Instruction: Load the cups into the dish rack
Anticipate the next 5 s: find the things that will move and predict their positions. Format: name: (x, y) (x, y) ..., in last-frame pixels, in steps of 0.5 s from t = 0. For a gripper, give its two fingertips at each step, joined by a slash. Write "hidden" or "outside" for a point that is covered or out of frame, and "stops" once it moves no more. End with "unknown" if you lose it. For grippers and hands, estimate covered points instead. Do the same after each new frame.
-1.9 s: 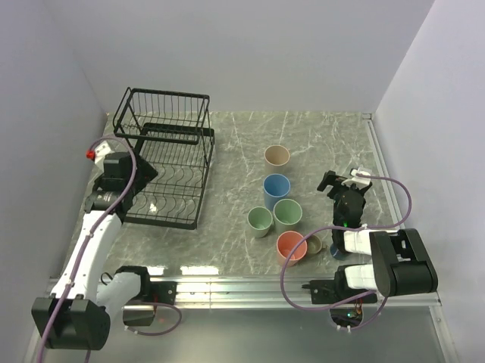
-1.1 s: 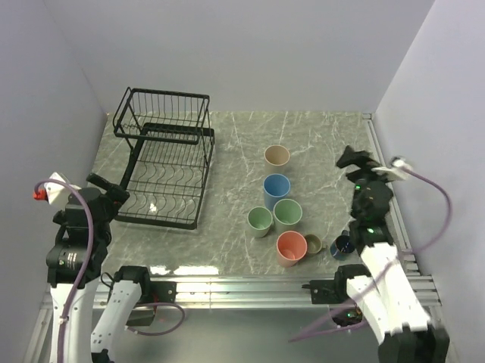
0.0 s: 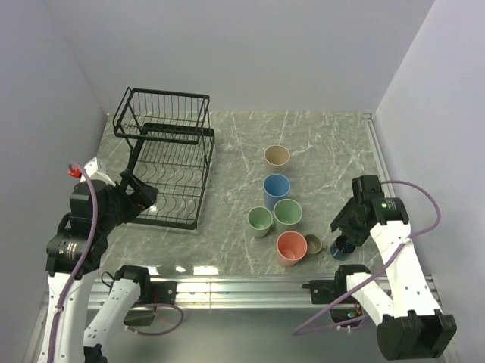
dark blue mug: (343, 246) (343, 246) (343, 240) (344, 190) (276, 149) (241, 150) (229, 153) (221, 156) (218, 153) (216, 159) (216, 160)
robot's left gripper: (134, 203)/(156, 189) (135, 205)/(158, 191) (138, 206)/(160, 193) (140, 189)/(166, 177) (194, 154)/(203, 149) (206, 152)/(204, 146) (214, 152)/(216, 148) (205, 156)/(217, 150) (210, 155)/(218, 150) stops
robot's right gripper: (334, 231)/(346, 241) (331, 237)/(342, 246) (335, 245)/(335, 245) (340, 191)/(341, 191) (275, 143)/(275, 144) (245, 145)/(245, 145) (229, 149)/(229, 149) (222, 151)/(222, 151) (222, 147)/(222, 148) (220, 152)/(220, 153) (220, 155)/(220, 156)

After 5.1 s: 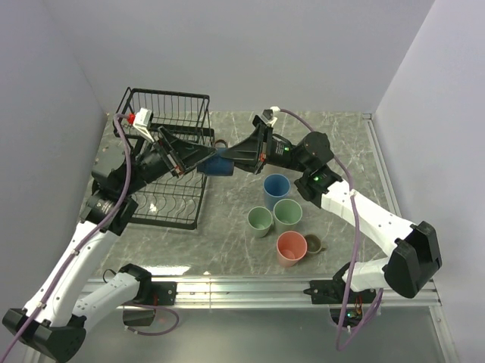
dark blue mug: (216, 160) (215, 160) (214, 158) (215, 148) (194, 108) (178, 106) (182, 113) (185, 117) stops
robot's left gripper: (210, 154)/(215, 148) (210, 155)/(215, 151) (211, 157)/(216, 151) (209, 152)/(217, 147) (179, 107)/(194, 99) (166, 105)/(185, 99) (172, 113)/(190, 109) (172, 118)/(197, 114) (163, 120)/(190, 113) (149, 116)/(175, 103) (154, 130)/(179, 117)
robot's right gripper: (220, 155)/(220, 155) (218, 154)/(218, 154) (219, 151)/(219, 151) (221, 144)/(219, 152) (260, 129)/(262, 139) (269, 159)/(274, 167) (273, 164)/(279, 172) (275, 169)/(282, 177) (282, 165)/(291, 173) (310, 215)/(323, 222) (315, 232)/(328, 238)

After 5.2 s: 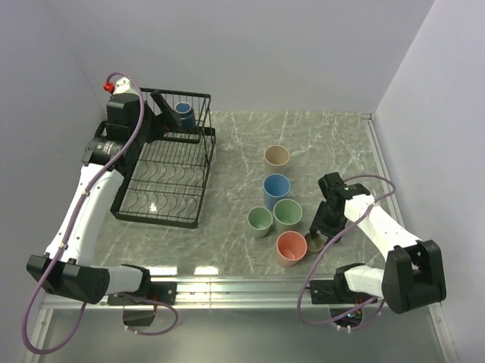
small beige mug: (314, 244) (309, 233) (311, 191) (314, 141) (277, 116) (257, 116) (251, 121) (250, 123) (251, 126) (238, 119) (207, 111)
robot's left gripper: (153, 129)/(178, 117) (153, 131)/(178, 118) (153, 134)/(178, 121) (174, 114)/(195, 104) (219, 117)/(217, 108) (234, 113)/(228, 107) (249, 114)/(244, 110) (257, 120)/(257, 117) (255, 123)/(257, 120) (250, 125)/(254, 121) (184, 74)/(196, 68)
robot's right gripper: (314, 237)/(326, 243) (312, 237)/(319, 240) (320, 220)/(320, 220) (324, 152)/(324, 153) (268, 110)/(268, 111) (253, 119)/(253, 120) (250, 126)/(250, 127) (250, 128)/(250, 128) (250, 130)/(250, 130) (254, 124)/(255, 133) (266, 140)/(269, 149)

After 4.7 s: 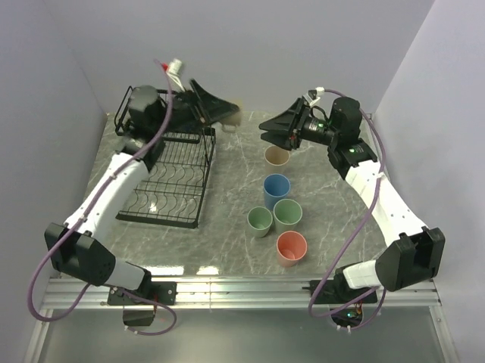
small beige mug: (230, 114) (192, 110) (160, 106) (153, 108) (162, 112) (169, 114) stops
robot's left gripper: (231, 112)/(236, 106) (162, 75)/(179, 69) (148, 103)/(167, 101) (145, 101)/(162, 101) (154, 110)/(170, 110) (164, 109)/(181, 110) (157, 114)/(178, 115) (146, 105)/(173, 104) (151, 101)/(176, 96) (180, 100)/(201, 98) (186, 100)/(197, 99)
robot's right gripper: (260, 126)/(261, 135) (268, 148)/(271, 157) (271, 164)/(275, 172) (272, 168)/(276, 175) (274, 171)/(278, 177) (275, 178)/(279, 185) (275, 179)/(280, 186) (274, 180)/(278, 187) stops

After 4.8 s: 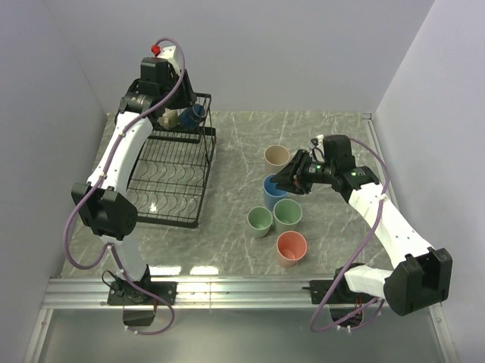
light green cup: (260, 222) (260, 222) (260, 222) (260, 222) (260, 222) (260, 222) (260, 222) (260, 222) (251, 209) (237, 187) (221, 129)
robot's left gripper: (185, 99)/(196, 98) (189, 105)/(200, 104) (176, 105)/(184, 104) (169, 104)/(179, 102) (154, 95)/(166, 90) (151, 118)/(163, 113) (147, 128)/(159, 123) (143, 134)/(155, 128) (143, 135)/(155, 129) (132, 135)/(160, 124) (176, 110)/(181, 104)
robot's right gripper: (271, 180)/(275, 186) (271, 183)/(275, 188) (271, 184)/(276, 189) (271, 183)/(276, 189) (288, 168)/(296, 172) (261, 193)/(270, 193) (260, 205)/(269, 203) (262, 213)/(270, 210) (267, 216)/(268, 216) (247, 181)/(247, 181) (238, 133)/(238, 133)

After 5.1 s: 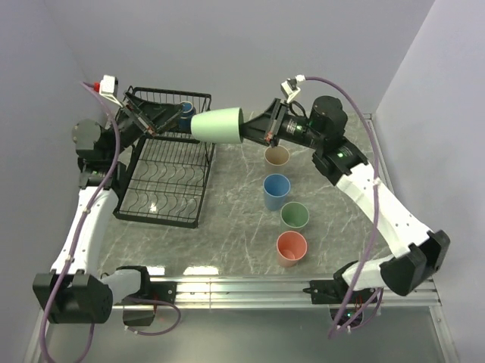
light green cup: (217, 126) (214, 117) (211, 113) (211, 111) (211, 111) (211, 110) (186, 88) (148, 79) (137, 101) (139, 110) (140, 112)
robot's left gripper: (181, 112)/(183, 106) (189, 113)/(184, 112) (192, 108)/(186, 107) (194, 109)/(188, 108) (201, 110)/(198, 108) (203, 110)/(203, 108) (164, 73)/(171, 67) (127, 84)/(143, 73) (121, 101)/(139, 93) (126, 107)/(143, 99) (126, 109)/(151, 99)
robot's right gripper: (234, 130)/(234, 130) (227, 120)/(227, 120) (225, 118)/(225, 118) (224, 116)/(224, 116) (224, 116)/(224, 116) (223, 116)/(223, 116) (257, 125)/(265, 135) (281, 174)/(292, 182) (282, 178)/(292, 184) stops

